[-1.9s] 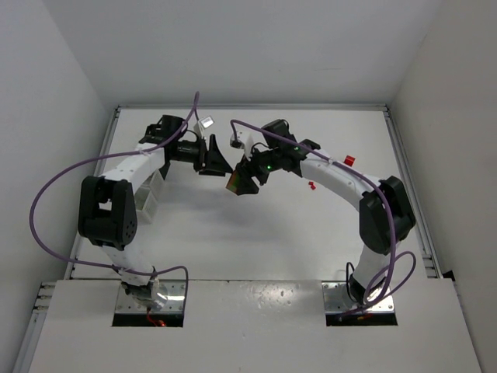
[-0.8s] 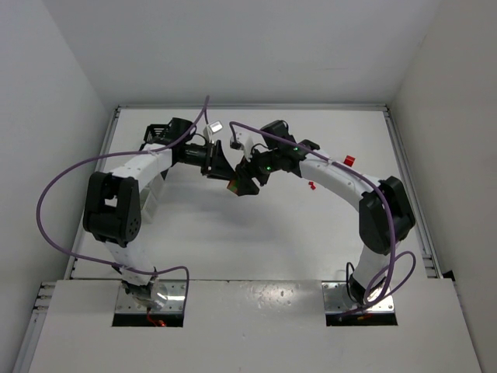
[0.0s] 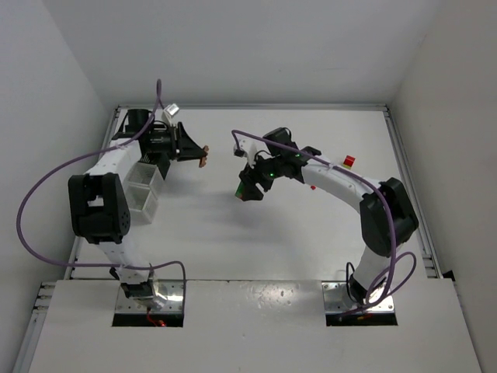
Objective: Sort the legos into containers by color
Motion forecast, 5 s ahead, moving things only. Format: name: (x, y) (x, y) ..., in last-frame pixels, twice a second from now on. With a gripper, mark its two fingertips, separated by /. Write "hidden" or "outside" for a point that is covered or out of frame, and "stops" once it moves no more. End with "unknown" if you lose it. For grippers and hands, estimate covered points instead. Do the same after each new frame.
brown lego plate: (203, 156) (172, 151) (149, 170) (144, 179) hidden hidden hidden hidden hidden hidden hidden
green lego brick: (241, 189) (245, 193) (244, 192) (243, 191) (233, 181) (220, 180) (219, 181) (207, 176) (181, 159) (154, 143) (154, 153)
brown lego plate: (243, 191) (248, 195) (246, 194) (245, 194) (235, 184) (223, 182) (222, 184) (223, 186) (229, 190) (234, 194) (232, 193)
robot's left gripper: (205, 156)/(207, 154) (169, 151)/(174, 149) (140, 173)/(147, 171) (135, 173)/(150, 168) (174, 165)/(182, 163) (212, 173)/(217, 171) (220, 176)/(225, 174) (214, 171)/(217, 170) (175, 140)/(180, 139) (151, 136)/(158, 134) (142, 148)/(155, 144)
robot's right gripper: (243, 197)/(249, 183) (248, 201)/(254, 187) (246, 199)/(252, 185) (246, 198)/(252, 184) (238, 194)/(243, 181) (223, 189)/(228, 174) (222, 190)/(227, 174) (220, 188)/(225, 171) (235, 200)/(241, 185) stops

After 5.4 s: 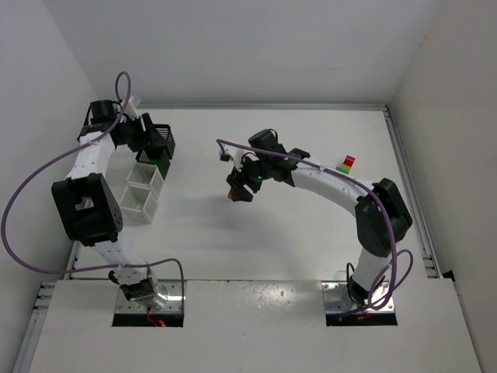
brown lego plate: (231, 192) (224, 183) (219, 176) (218, 176) (223, 181) (228, 189) (224, 186) (221, 183) stops
robot's left gripper: (157, 145)/(168, 142) (208, 170)/(215, 167) (216, 171)/(222, 169) (222, 172)/(225, 171) (201, 156)/(203, 155) (186, 157)/(193, 154) (215, 172)/(223, 170) (223, 174)/(229, 174) (223, 175)/(230, 175) (224, 176)/(228, 176) (221, 171)/(223, 170)
robot's right gripper: (233, 197)/(239, 182) (220, 182)/(227, 167) (220, 181)/(226, 165) (220, 181)/(227, 166) (221, 185)/(228, 169) (231, 196)/(237, 181) (223, 193)/(229, 178) (222, 189)/(228, 174) (222, 188)/(229, 173) (223, 188)/(230, 173) (221, 185)/(228, 168)

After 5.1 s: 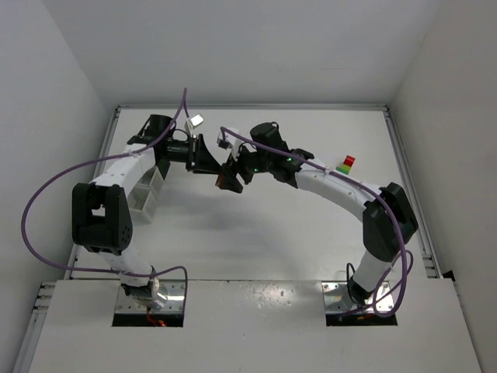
brown lego plate: (220, 180) (222, 177) (222, 177) (222, 179) (222, 180) (222, 180) (220, 178) (211, 172) (206, 169) (219, 178) (224, 182)
red lego brick: (223, 180) (225, 179) (225, 179) (225, 180) (225, 180) (225, 180) (224, 178) (217, 171) (212, 169) (224, 178) (229, 182)
robot's left gripper: (221, 171)/(223, 170) (221, 172)/(223, 170) (221, 173)/(223, 171) (222, 175)/(223, 173) (222, 175)/(224, 173) (222, 175)/(224, 173) (221, 175)/(223, 173) (206, 165)/(208, 162) (203, 165)/(205, 163) (219, 176)/(222, 174) (224, 179)/(227, 177)
robot's right gripper: (221, 185)/(228, 168) (224, 190)/(231, 174) (224, 192)/(231, 174) (224, 192)/(231, 174) (225, 192)/(231, 173) (225, 191)/(231, 174) (226, 191)/(231, 174) (232, 186)/(232, 184) (232, 199)/(240, 174) (229, 200)/(231, 173) (230, 197)/(233, 168)

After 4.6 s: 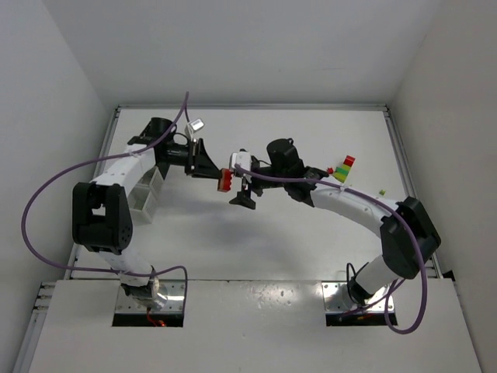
brown lego plate: (221, 180) (224, 182) (226, 184) (226, 182) (232, 188) (230, 185) (228, 183) (226, 182) (219, 176) (209, 169) (163, 165)
red lego brick: (227, 180) (230, 183) (232, 185) (230, 183) (236, 188) (234, 185) (232, 184) (232, 184) (233, 185) (236, 188) (238, 192)
robot's left gripper: (220, 176)/(223, 175) (225, 179)/(227, 178) (226, 180)/(228, 179) (224, 178)/(226, 177) (205, 168)/(206, 167) (220, 179)/(228, 177) (226, 180)/(231, 179) (227, 181)/(232, 180) (228, 181)/(231, 180) (207, 166)/(210, 164) (160, 163)/(165, 163)
robot's right gripper: (229, 201)/(231, 172) (230, 197)/(233, 168) (229, 194)/(231, 174) (229, 192)/(231, 173) (236, 199)/(238, 181) (231, 193)/(233, 174) (229, 192)/(232, 174) (228, 192)/(231, 173) (228, 192)/(231, 173) (235, 198)/(238, 180) (238, 201)/(241, 183)

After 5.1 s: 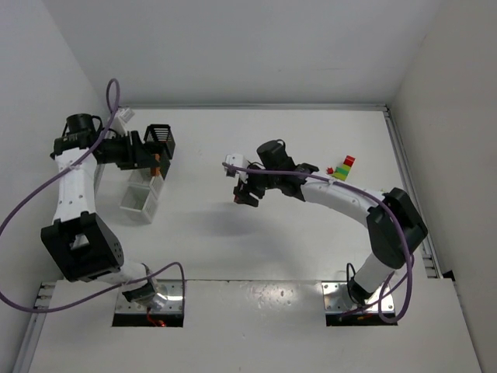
brown lego plate: (155, 165) (139, 192) (138, 182) (139, 176) (145, 181) stops
red lego brick: (238, 193) (235, 193) (233, 192) (228, 189) (220, 183) (200, 161) (177, 142) (162, 138) (164, 143) (160, 149) (159, 155)
robot's left gripper: (153, 164)/(159, 163) (137, 191)/(144, 190) (132, 180)/(140, 177) (135, 171)/(142, 167) (138, 171)/(150, 165) (131, 155)/(147, 149) (122, 158)/(139, 152) (138, 157)/(149, 149) (144, 145)/(149, 134) (153, 146)/(156, 136) (168, 151)/(168, 146)
robot's right gripper: (237, 200)/(240, 182) (234, 199)/(238, 182) (230, 195)/(235, 179) (227, 193)/(233, 177) (219, 186)/(226, 172) (186, 139)/(195, 130) (169, 137)/(179, 128) (159, 143)/(166, 132) (161, 150)/(167, 137) (158, 155)/(162, 139) (157, 160)/(161, 144)

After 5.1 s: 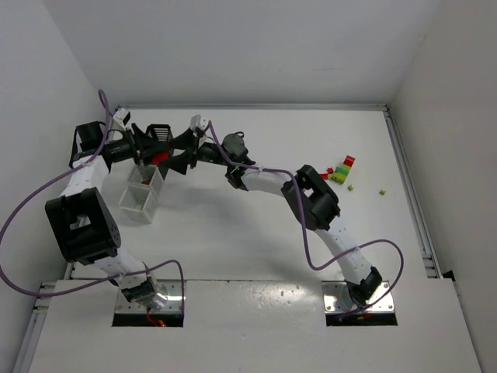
red lego brick: (159, 156) (153, 138) (145, 122) (151, 127) (156, 133) (159, 138) (161, 141) (161, 141) hidden hidden hidden
robot's left gripper: (169, 152)/(170, 147) (161, 130)/(163, 127) (149, 116)/(156, 114) (153, 121)/(162, 120) (145, 116)/(163, 113) (140, 84)/(160, 82) (170, 109)/(188, 118) (186, 130)/(198, 141) (188, 133)/(199, 143) (186, 136)/(196, 146) (183, 142)/(192, 149)
robot's right gripper: (160, 161)/(163, 145) (201, 168)/(211, 144) (237, 163)/(253, 147) (256, 159)/(276, 145) (264, 155)/(285, 142) (292, 150)/(316, 140) (348, 143)/(370, 132) (354, 152)/(354, 135) (352, 171)/(342, 149) (353, 173)/(342, 153) (350, 176)/(340, 163)

